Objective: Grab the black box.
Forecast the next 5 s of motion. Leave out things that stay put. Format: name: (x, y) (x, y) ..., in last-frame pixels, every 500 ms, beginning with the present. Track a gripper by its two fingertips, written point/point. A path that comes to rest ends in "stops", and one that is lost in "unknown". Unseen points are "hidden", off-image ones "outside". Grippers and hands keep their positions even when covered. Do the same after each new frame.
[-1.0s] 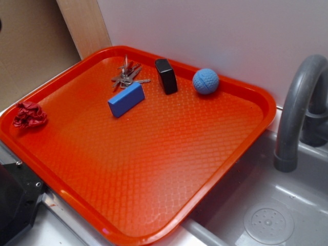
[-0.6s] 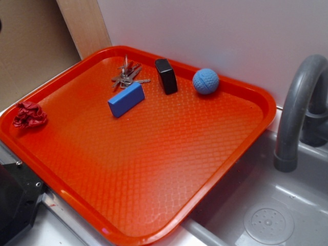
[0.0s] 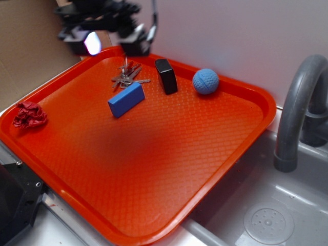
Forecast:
black box: (166, 76) (166, 76) (166, 76) (162, 79) (155, 83) (163, 83) (165, 83) (165, 83) (165, 83) (159, 83) (153, 89)
blue rectangular block: (127, 99) (127, 99) (127, 99) (125, 101) (122, 104) stops
robot's right gripper: (91, 53)/(129, 53) (130, 48)/(165, 38) (130, 59)/(164, 46) (149, 75)/(181, 65) (146, 78)/(173, 72) (111, 36)/(123, 35) (102, 32)/(129, 29) (127, 55)/(160, 53) (146, 76)/(177, 72) (153, 81)/(184, 79) (152, 81)/(180, 81)

